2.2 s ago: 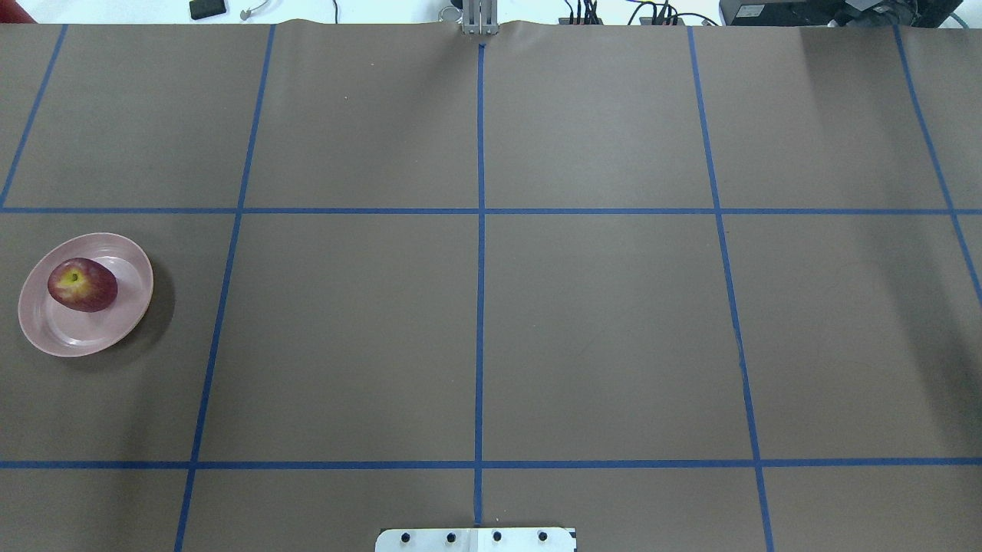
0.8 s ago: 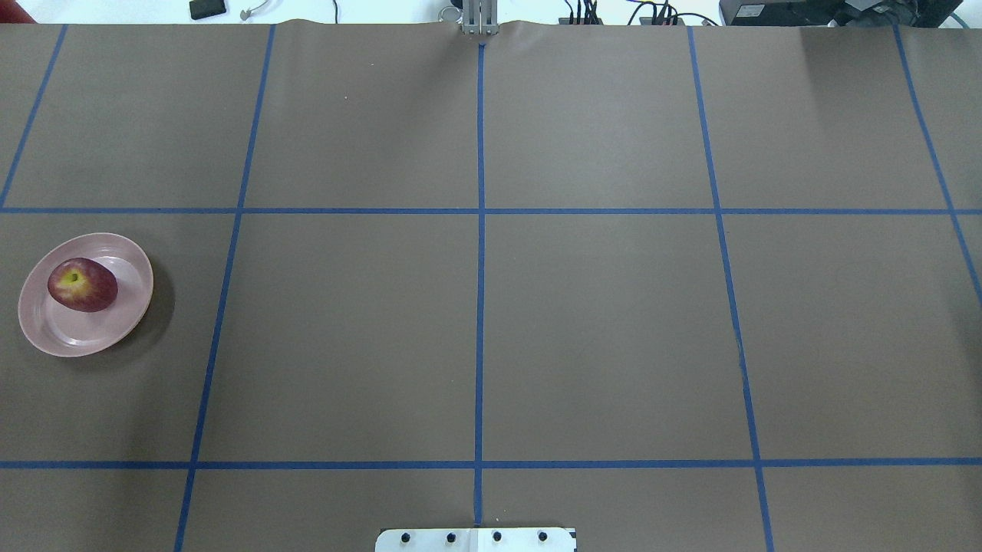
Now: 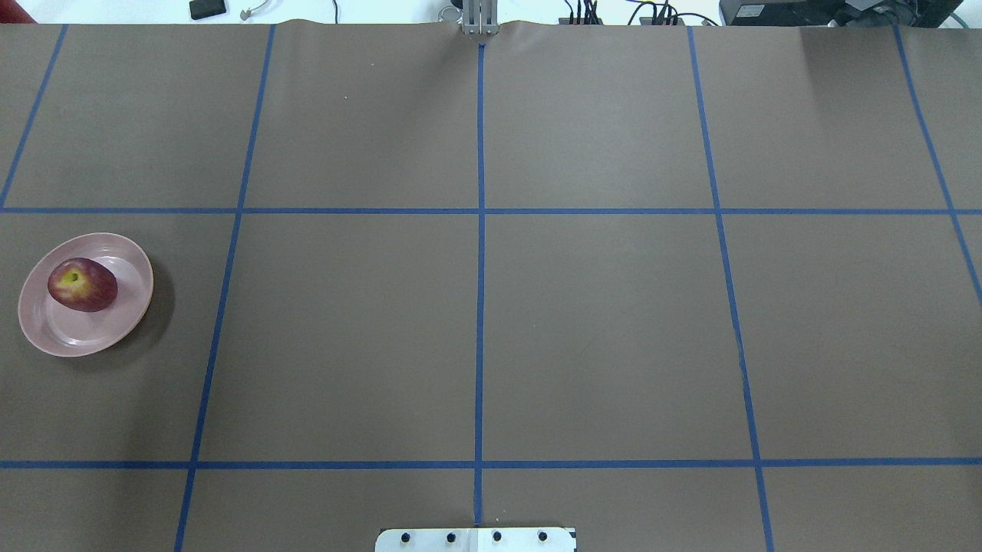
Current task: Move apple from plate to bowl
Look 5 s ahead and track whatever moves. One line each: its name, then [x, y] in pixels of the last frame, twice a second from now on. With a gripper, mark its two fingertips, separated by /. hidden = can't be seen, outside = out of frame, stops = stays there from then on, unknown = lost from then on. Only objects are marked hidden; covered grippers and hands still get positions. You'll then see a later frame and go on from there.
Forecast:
small pink bowl: hidden hidden hidden hidden hidden [949, 181] [758, 189] [556, 217] [481, 246] [469, 257] [472, 259]
robot's right gripper: outside outside outside outside outside outside [786, 163]/[788, 164] [591, 235]/[593, 236] [511, 262]/[513, 262] [504, 271]/[506, 271] [501, 267]/[515, 272]

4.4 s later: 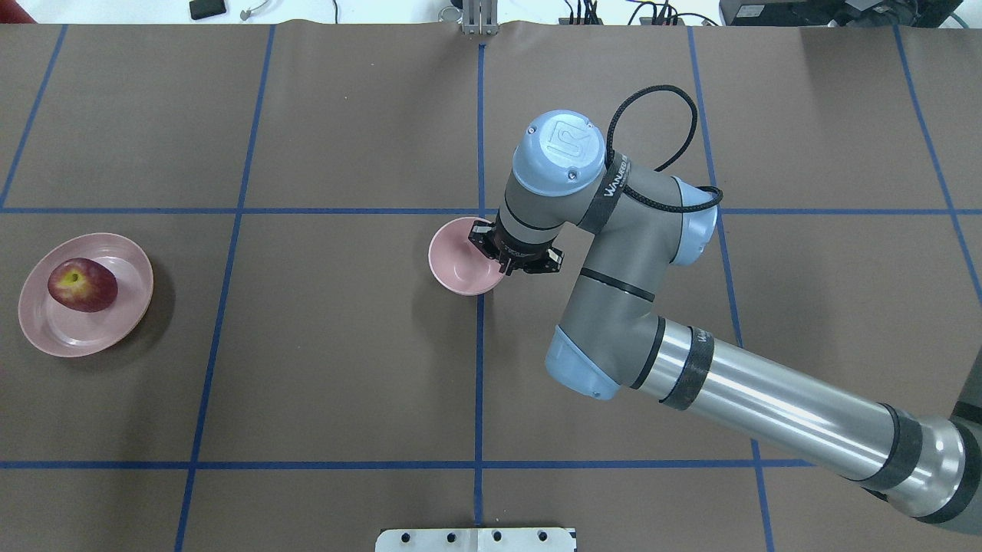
robot's left gripper: outside outside outside outside outside outside outside/[17, 238] [25, 266]/[81, 275] [51, 287]/[106, 297] [73, 281]/[126, 291] [81, 278]/[126, 287]
robot's right gripper: [504, 270]/[506, 270] [506, 271]/[510, 273] [490, 227]/[535, 244] [577, 138]/[635, 155] [751, 103]/[808, 107] [969, 138]/outside outside outside stops

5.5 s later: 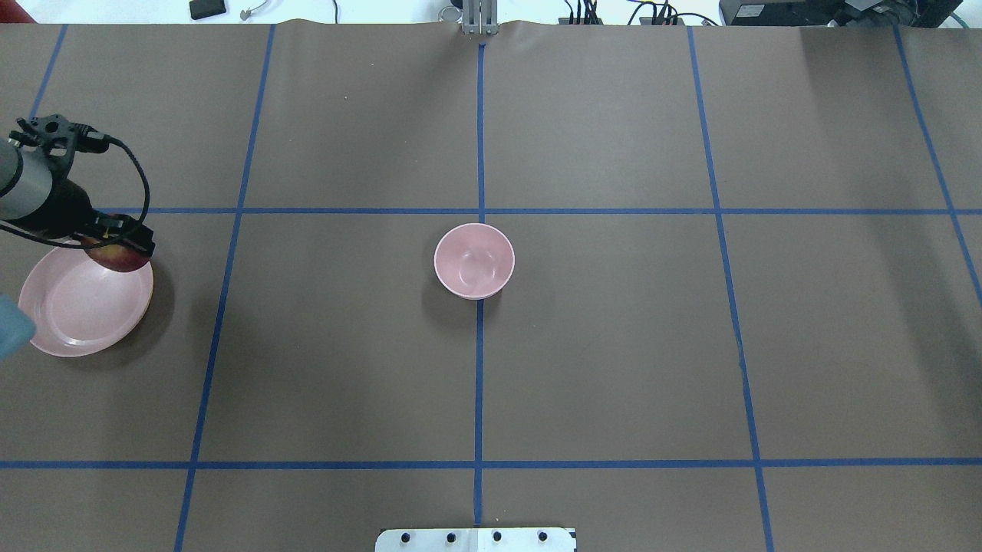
red apple: [117, 247] [250, 220] [399, 232] [459, 250] [479, 262] stops
robot's left gripper: [102, 242]/[151, 251] [226, 214]/[279, 215] [383, 231]/[434, 225] [451, 256]/[501, 250] [455, 263]/[504, 257] [449, 263]/[504, 257] [426, 249]/[484, 243] [273, 212]/[335, 220] [48, 170]/[110, 189] outside outside

